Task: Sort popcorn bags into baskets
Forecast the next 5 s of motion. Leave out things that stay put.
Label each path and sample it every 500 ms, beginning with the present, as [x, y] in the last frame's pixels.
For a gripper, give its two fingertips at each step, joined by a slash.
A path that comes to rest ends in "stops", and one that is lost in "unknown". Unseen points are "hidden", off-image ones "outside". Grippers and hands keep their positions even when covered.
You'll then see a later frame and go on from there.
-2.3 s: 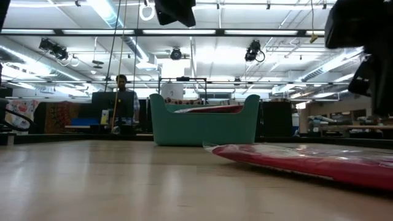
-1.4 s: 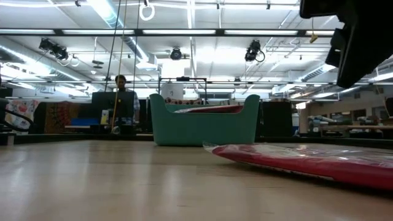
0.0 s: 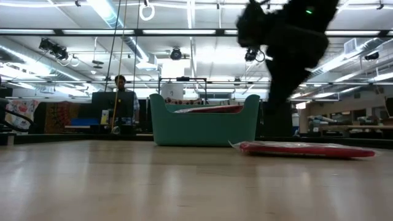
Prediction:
red popcorn bag: [307, 149] [307, 149] [308, 149] [302, 149] [273, 110] [248, 70] [232, 47] [227, 85] [218, 104] [220, 109] [223, 109]
robot's right gripper: [274, 118]/[274, 117] [238, 122]/[242, 121] [247, 163]/[249, 156] [252, 158]/[252, 158] [239, 73]/[239, 73] [234, 21]/[234, 21] [233, 13]/[233, 13] [220, 64]/[220, 64] [199, 91]/[199, 91] [200, 104]/[200, 104] [202, 105]/[204, 105]

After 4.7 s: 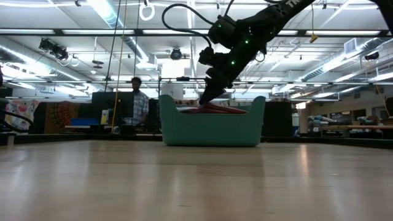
robot's right gripper: [201, 105]/[203, 104] [205, 103]/[208, 103] [208, 98]/[207, 98] [205, 98]/[200, 97] [201, 107]/[199, 106] [208, 111]/[206, 108] [202, 104]/[202, 101] [206, 110]/[204, 108] [210, 113]/[208, 111] [207, 113]/[206, 110] [201, 111]/[201, 109]

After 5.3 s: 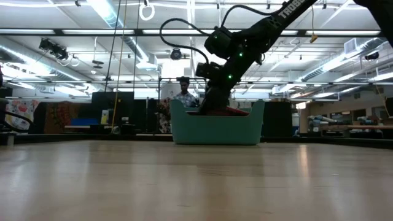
robot's left gripper: outside outside outside outside outside [96, 19]/[96, 9] [105, 41]/[104, 31] [106, 54]/[106, 44] [105, 66]/[106, 57] [98, 79]/[101, 72] [101, 71]/[104, 74]
robot's right gripper: [198, 113]/[199, 110] [199, 105]/[200, 102] [205, 65]/[208, 66] [209, 36]/[210, 38] [219, 38]/[220, 39] [247, 48]/[247, 48] [269, 68]/[269, 69] [278, 83]/[278, 83] [285, 82]/[285, 83] [286, 83]/[286, 84] [288, 90]/[287, 90]

